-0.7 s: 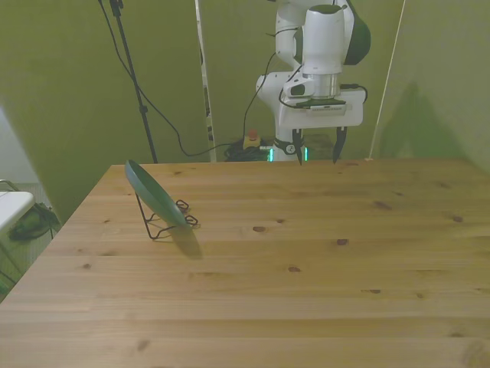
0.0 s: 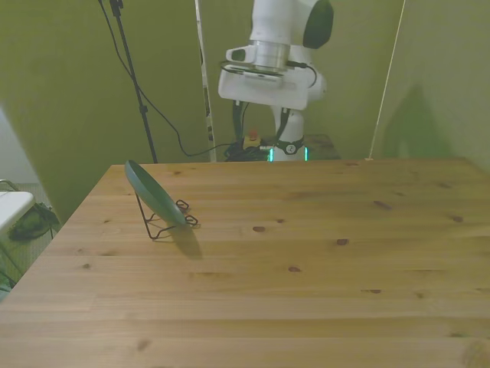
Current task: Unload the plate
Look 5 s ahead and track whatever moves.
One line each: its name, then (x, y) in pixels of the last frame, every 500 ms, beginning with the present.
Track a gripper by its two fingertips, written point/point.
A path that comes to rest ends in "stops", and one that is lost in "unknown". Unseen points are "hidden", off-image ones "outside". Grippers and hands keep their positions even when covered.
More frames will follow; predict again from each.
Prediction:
green plate: (156, 194) (156, 194) (156, 194) (156, 194) (156, 194) (156, 194) (156, 194) (156, 194) (184, 181) (219, 164) (266, 156)
gripper: (231, 136)/(263, 142) (174, 125)/(206, 134) (134, 124)/(168, 131) (103, 139)/(137, 144) (106, 151)/(141, 151) (110, 169)/(145, 168) (108, 170)/(144, 170) (112, 170)/(135, 172) (121, 171)/(129, 172) (129, 154)/(129, 154) (229, 142)/(229, 142)

